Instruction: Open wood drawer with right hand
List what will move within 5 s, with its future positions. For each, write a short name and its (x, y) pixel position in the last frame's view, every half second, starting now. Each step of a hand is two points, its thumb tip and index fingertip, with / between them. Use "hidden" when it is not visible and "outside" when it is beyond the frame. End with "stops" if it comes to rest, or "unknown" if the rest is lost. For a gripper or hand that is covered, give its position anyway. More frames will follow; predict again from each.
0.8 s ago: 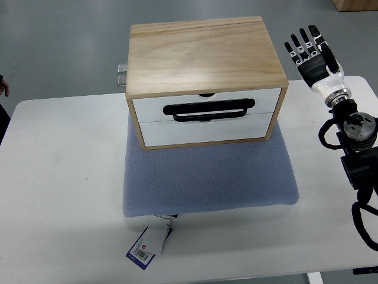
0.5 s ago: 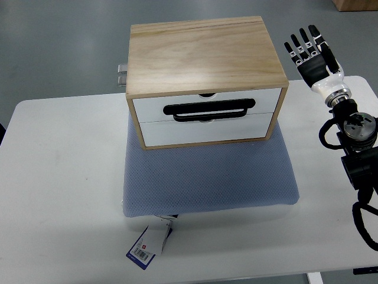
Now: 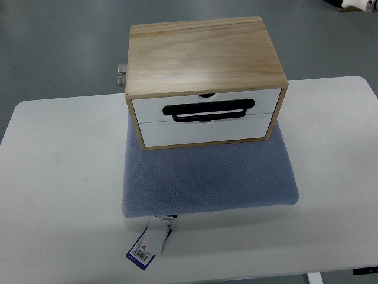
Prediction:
white-front wooden drawer with black handle: (206, 91) (206, 91) (206, 91) (206, 91) (206, 91) (207, 100) (210, 113) (212, 122) (213, 131) stops
five-fingered robot hand: outside (243, 48)/(230, 1) (192, 110)/(173, 66) (187, 139)/(166, 103) (207, 147)/(186, 113) (221, 162)/(196, 128) (230, 170)/(198, 137) (231, 160)/(195, 126) (232, 150)/(191, 114) outside (354, 23)/(342, 0)

